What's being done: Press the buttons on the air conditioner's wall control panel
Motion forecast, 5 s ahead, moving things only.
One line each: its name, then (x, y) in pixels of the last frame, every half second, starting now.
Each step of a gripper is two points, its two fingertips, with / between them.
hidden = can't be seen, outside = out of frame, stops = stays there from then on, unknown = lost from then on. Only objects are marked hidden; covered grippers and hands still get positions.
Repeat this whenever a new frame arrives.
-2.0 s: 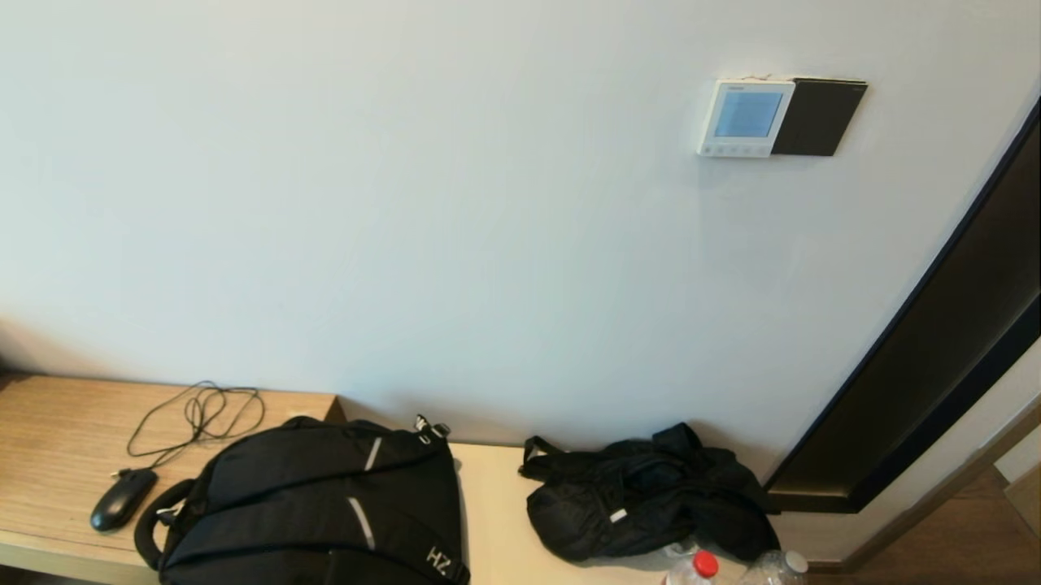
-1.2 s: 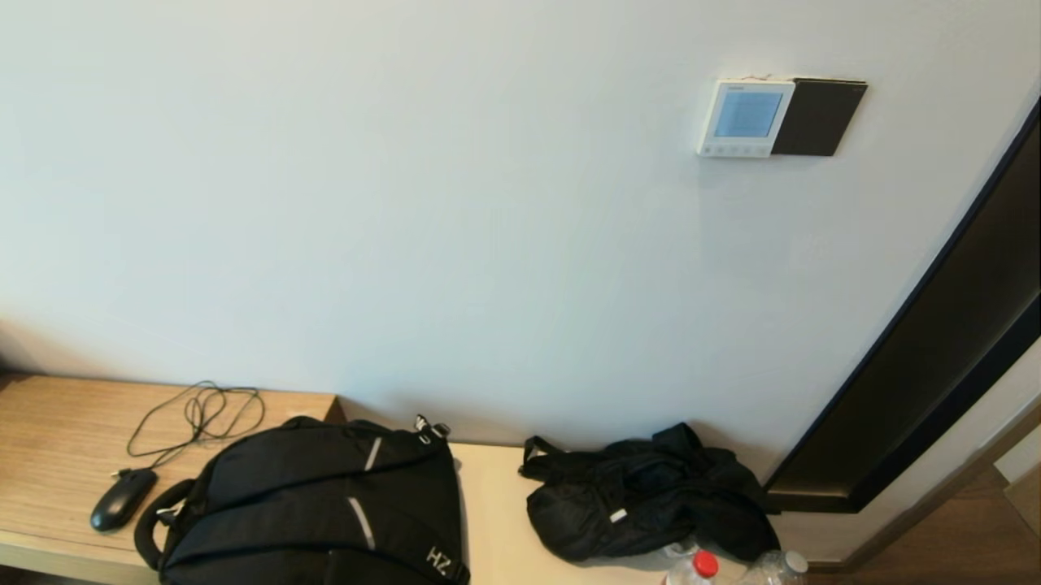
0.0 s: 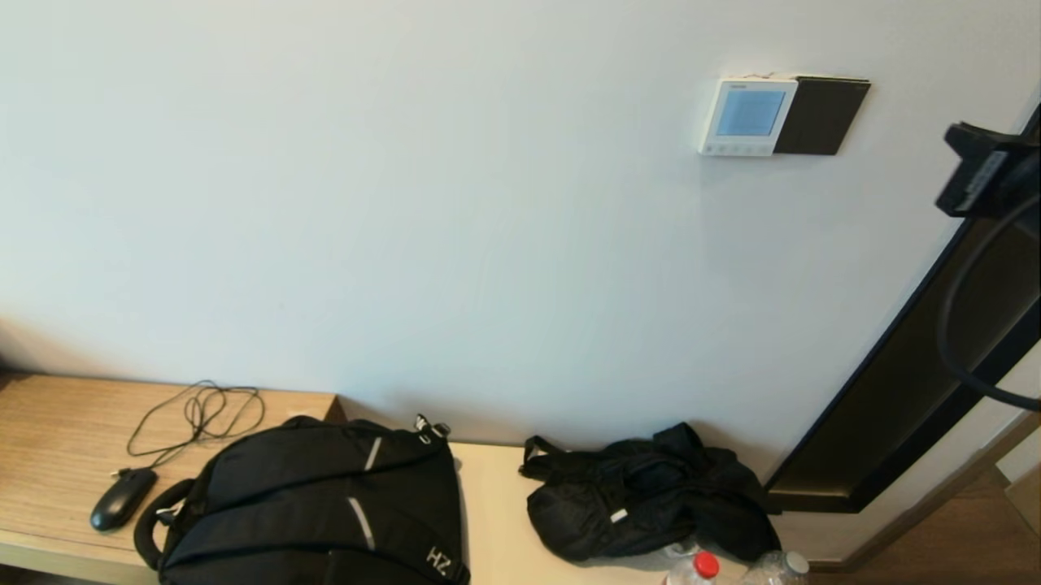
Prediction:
robot's right gripper: (951, 123)/(955, 123) (794, 124)/(797, 124) (769, 146)/(772, 146) (775, 146)/(778, 146) (770, 150)/(773, 150) (768, 147)/(771, 147) (766, 147)/(769, 147) (774, 146)/(777, 146) (768, 141)/(771, 141) (750, 135)/(753, 135) (743, 144)/(746, 144)

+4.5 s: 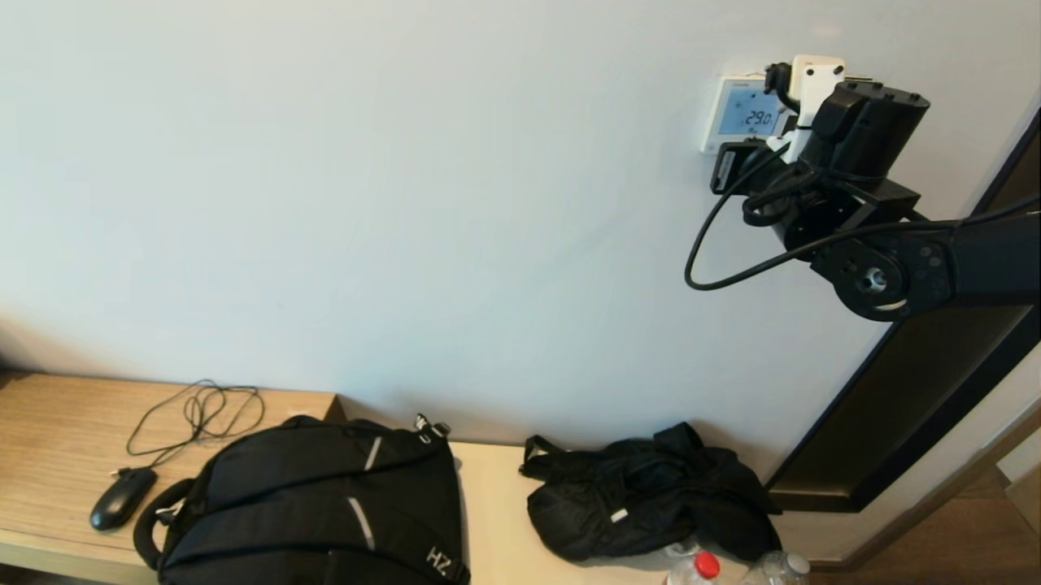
robot's right gripper: (750, 135)/(753, 135) (742, 144)/(745, 144) (736, 138)/(739, 138) (713, 134)/(716, 134) (710, 141)/(713, 141) (708, 147)/(710, 147) (712, 147)/(715, 147) (716, 146)/(718, 146) (707, 152)/(710, 152) stops

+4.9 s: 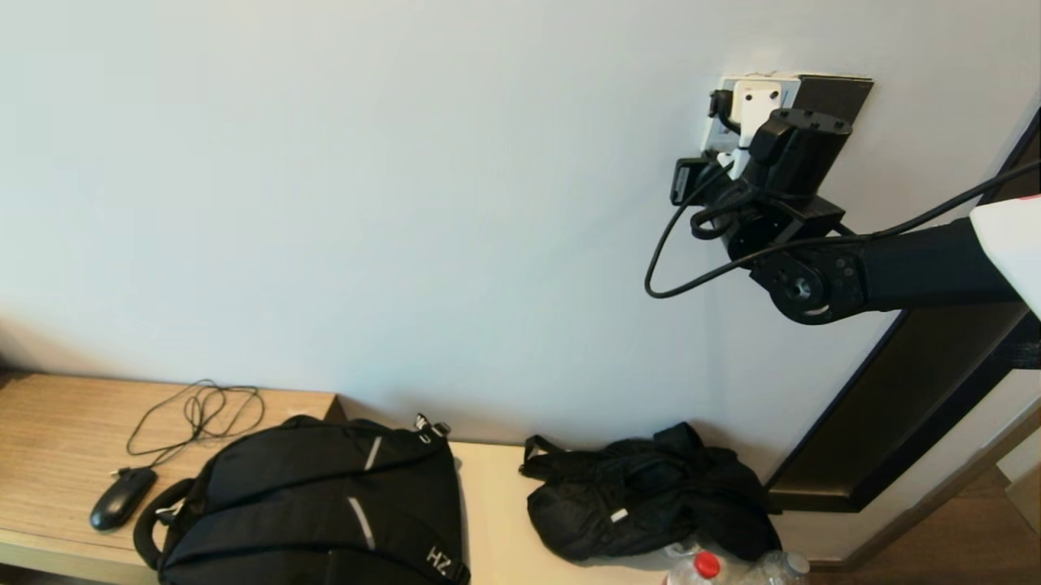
robot's right gripper: (707, 147)/(710, 147) (707, 146)/(710, 146) (719, 144)/(721, 144) (729, 145)/(732, 145) stops

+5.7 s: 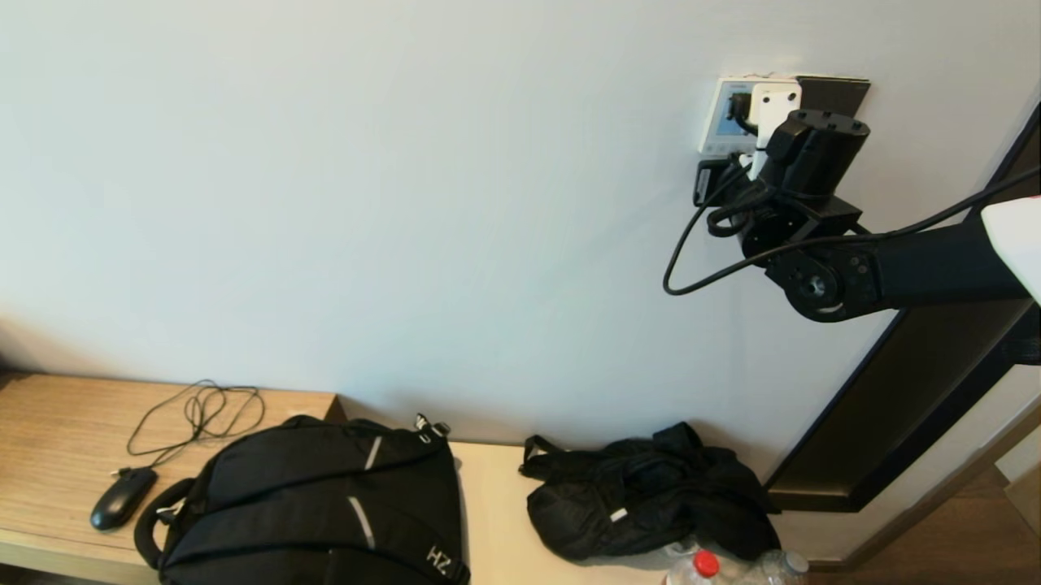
robot's right gripper: (736, 150)/(739, 150) (734, 149)/(737, 149) (744, 128)/(747, 128) (752, 130)/(755, 130) (838, 133)/(842, 133) (993, 293)/(998, 293) outside outside outside stops

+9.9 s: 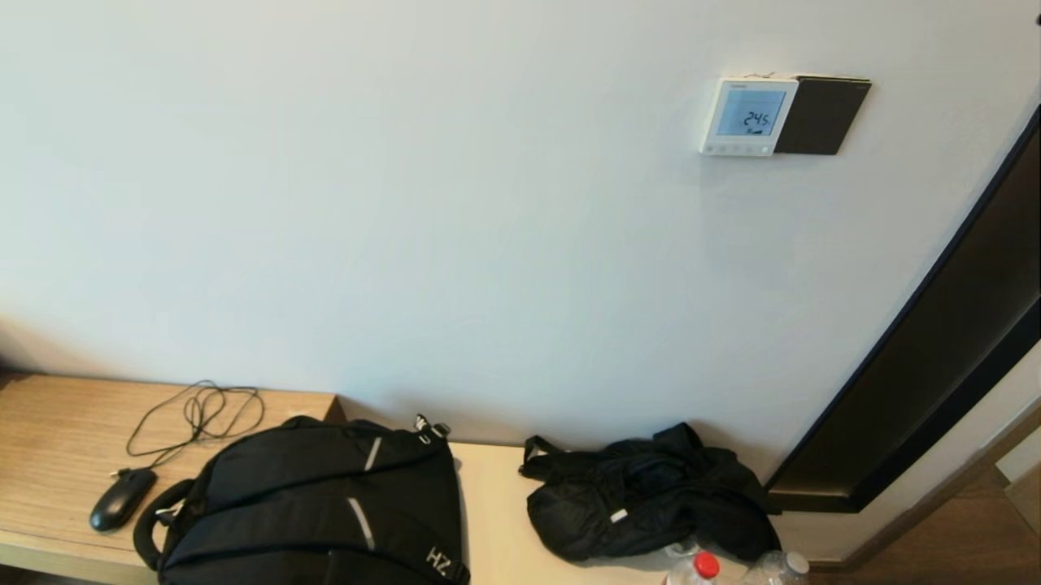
robot's right gripper: (1039, 5)/outside (947, 40)/(950, 41) (897, 66)/(900, 66) (838, 100)/(842, 100) (808, 127)/(811, 127) (780, 135)/(783, 135) (772, 144)/(775, 144) (770, 146)/(772, 147) (769, 147)/(772, 147) (768, 148)/(770, 148) (790, 124)/(793, 124)

